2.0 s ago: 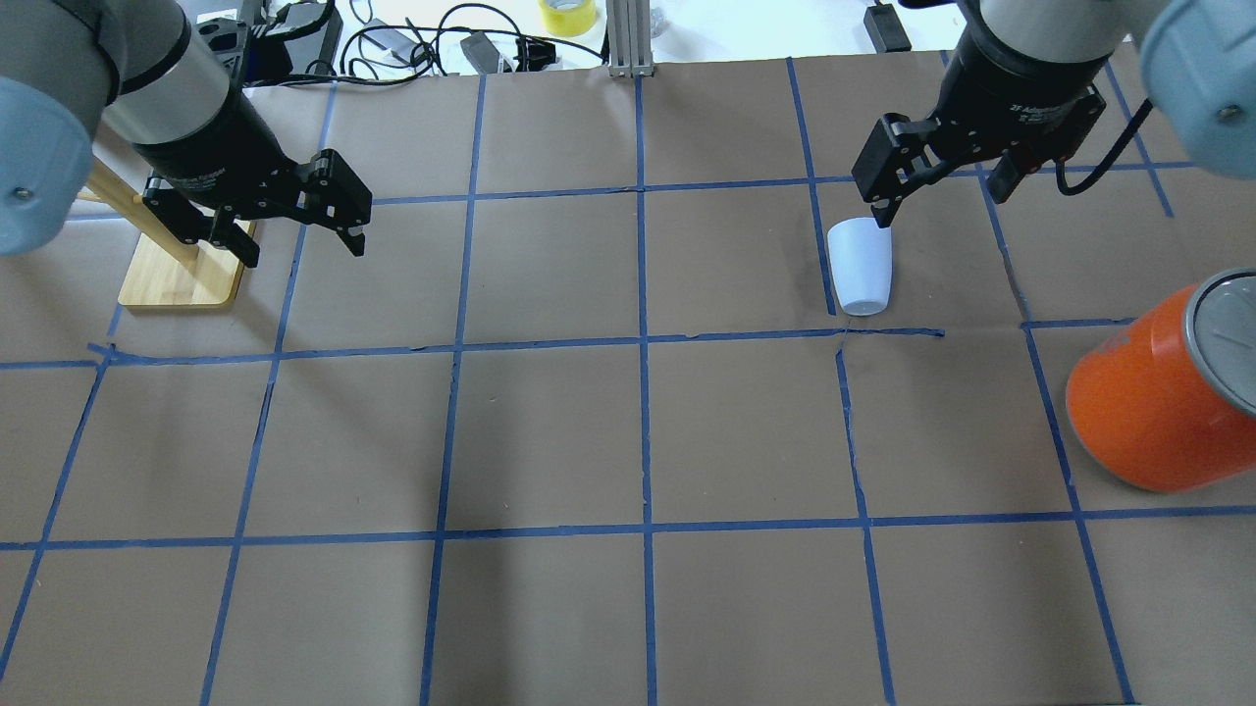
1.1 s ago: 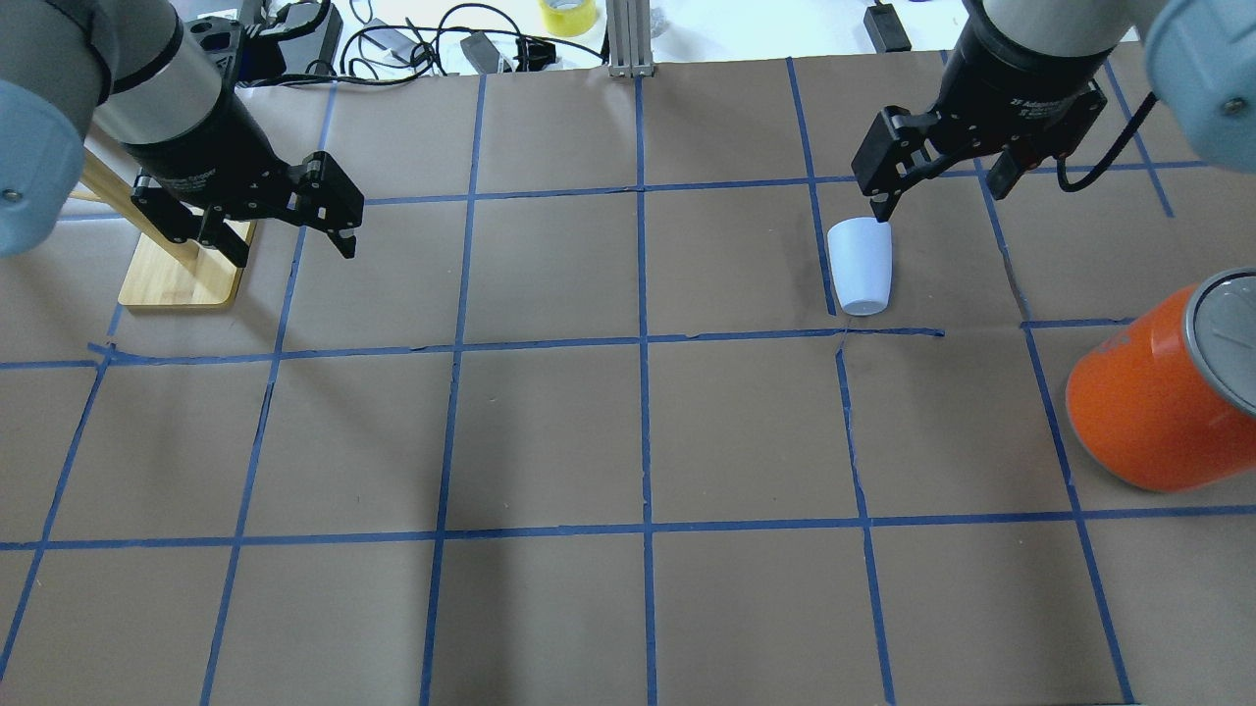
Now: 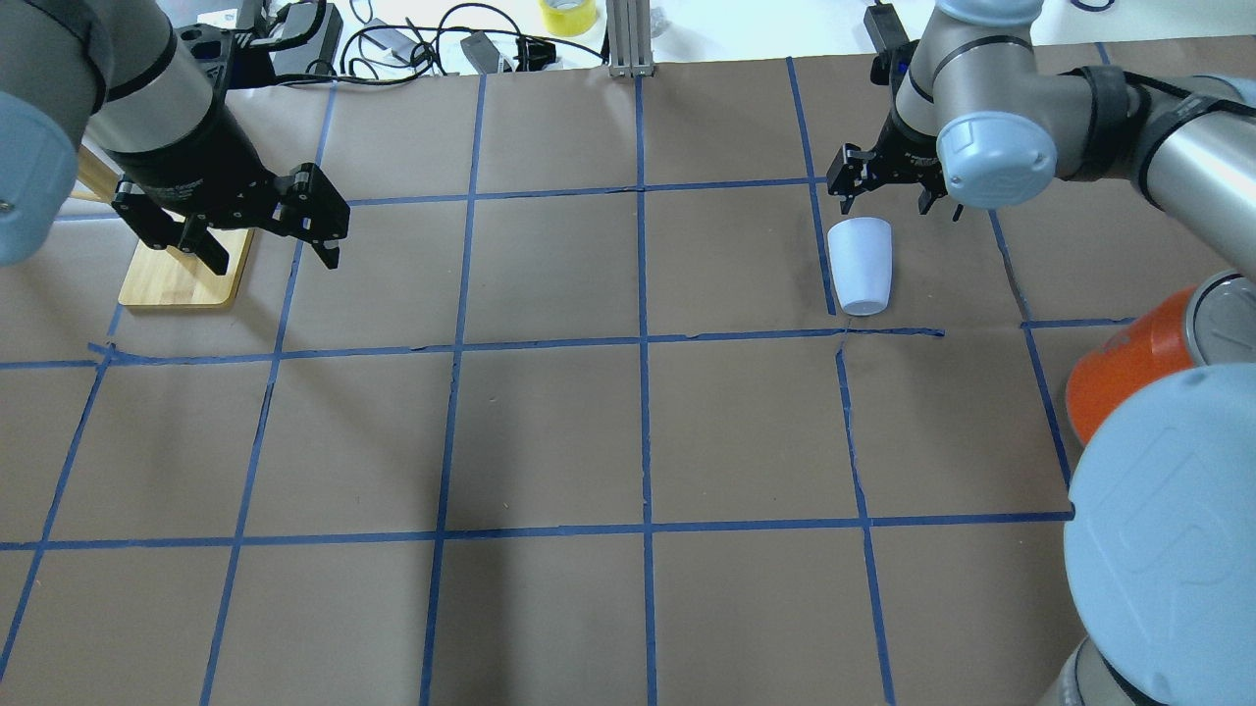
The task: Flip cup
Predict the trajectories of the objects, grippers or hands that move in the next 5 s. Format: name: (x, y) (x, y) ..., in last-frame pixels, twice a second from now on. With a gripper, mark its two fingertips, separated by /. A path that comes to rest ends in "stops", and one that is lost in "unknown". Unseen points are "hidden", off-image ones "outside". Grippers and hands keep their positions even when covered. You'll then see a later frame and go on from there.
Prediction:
pale blue cup: (860, 265) (860, 265) (860, 265) (860, 265) (860, 265) (860, 265) (817, 261) (733, 272) (649, 306) (607, 315) (592, 318)
robot's right gripper: (848, 206)/(920, 207) (837, 230)/(905, 232) (834, 246)/(901, 248) (832, 254)/(898, 254) (829, 253)/(894, 253) (830, 254)/(890, 254) (807, 238)/(865, 233) (673, 263)/(728, 240) (600, 306)/(637, 262) (580, 328)/(599, 276) (560, 354)/(569, 300)

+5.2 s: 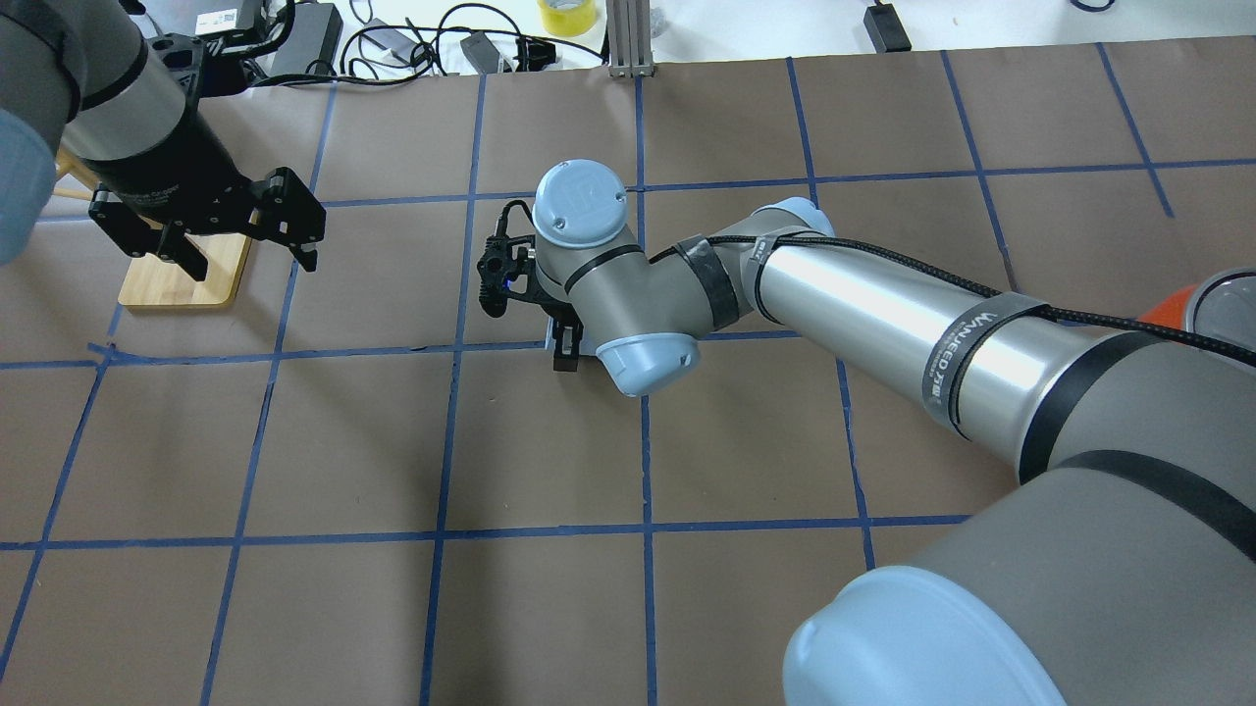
robot's left gripper: (208, 273)/(310, 264) (208, 274)/(310, 264) (210, 276)/(311, 267) (217, 279)/(317, 269) (257, 274)/(349, 262) (415, 248)/(485, 225) (504, 266)/(563, 241) (524, 304)/(579, 278) (534, 329)/(590, 303) (556, 336)/(605, 313) (573, 321)/(597, 308)
robot's right gripper: (565, 354)/(570, 299) (575, 354)/(573, 299) (577, 355)/(574, 294) (592, 327)/(592, 260) (669, 271)/(681, 201) (780, 241)/(806, 169) (866, 235)/(904, 165) (867, 218)/(936, 168) (832, 206)/(921, 167) (838, 186)/(939, 168) (851, 179)/(955, 170)

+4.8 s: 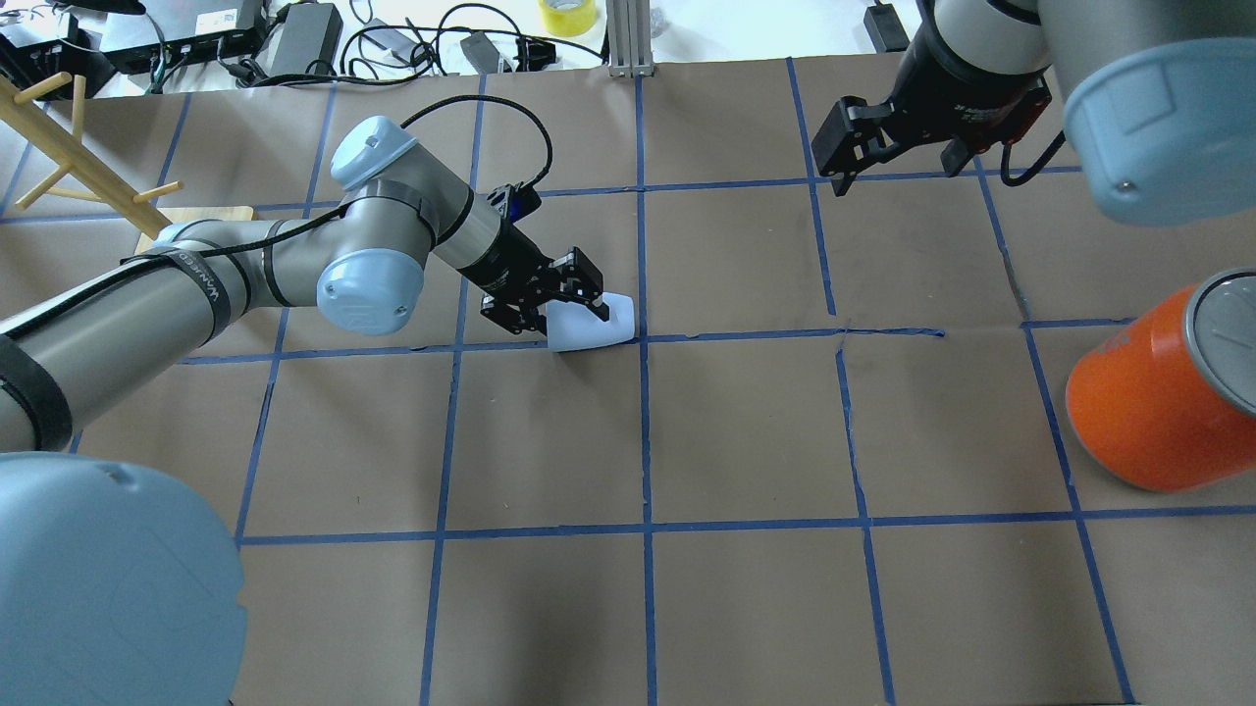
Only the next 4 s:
pale blue cup: (589, 320) (569, 298) (522, 263) (436, 216) (382, 227) stops
robot's left gripper: (567, 332)/(602, 315) (571, 289)/(588, 280) (544, 243)/(547, 241) (465, 204)/(469, 203) (401, 216)/(404, 216) (389, 226)/(403, 228) (325, 194)/(397, 198) (251, 178)/(345, 176) (244, 218)/(345, 210)
robot's right gripper: (844, 181)/(947, 169) (860, 180)/(966, 170) stops

